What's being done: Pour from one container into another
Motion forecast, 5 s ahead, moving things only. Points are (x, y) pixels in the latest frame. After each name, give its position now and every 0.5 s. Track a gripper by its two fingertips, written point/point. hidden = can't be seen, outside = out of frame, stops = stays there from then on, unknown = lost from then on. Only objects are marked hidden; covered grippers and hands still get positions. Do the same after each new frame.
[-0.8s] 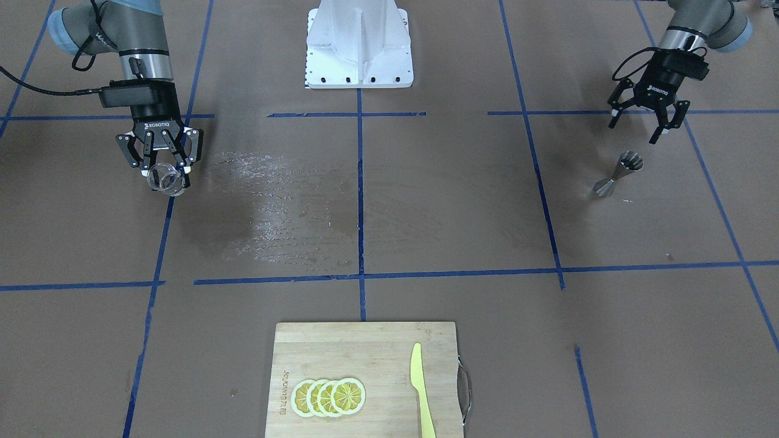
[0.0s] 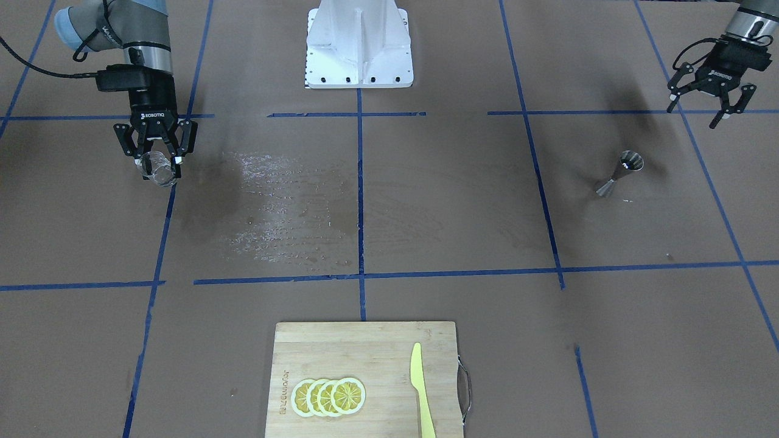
robot's left gripper: (732, 135)/(689, 121) (755, 149)/(710, 135) (754, 150)/(709, 136) (752, 149)/(707, 135) (749, 149)/(704, 133) (749, 148)/(704, 133) (749, 148)/(704, 133) (748, 148)/(704, 133) (759, 157)/(715, 145) (768, 148)/(728, 135) outside/(741, 124)
robot's right gripper: (176, 180)/(152, 182) (176, 183)/(152, 185) (174, 185)/(151, 187) (173, 187)/(148, 190) (176, 186)/(143, 189) (176, 175)/(135, 180) (149, 151)/(108, 159) (112, 159)/(68, 167) (37, 173)/outside outside outside

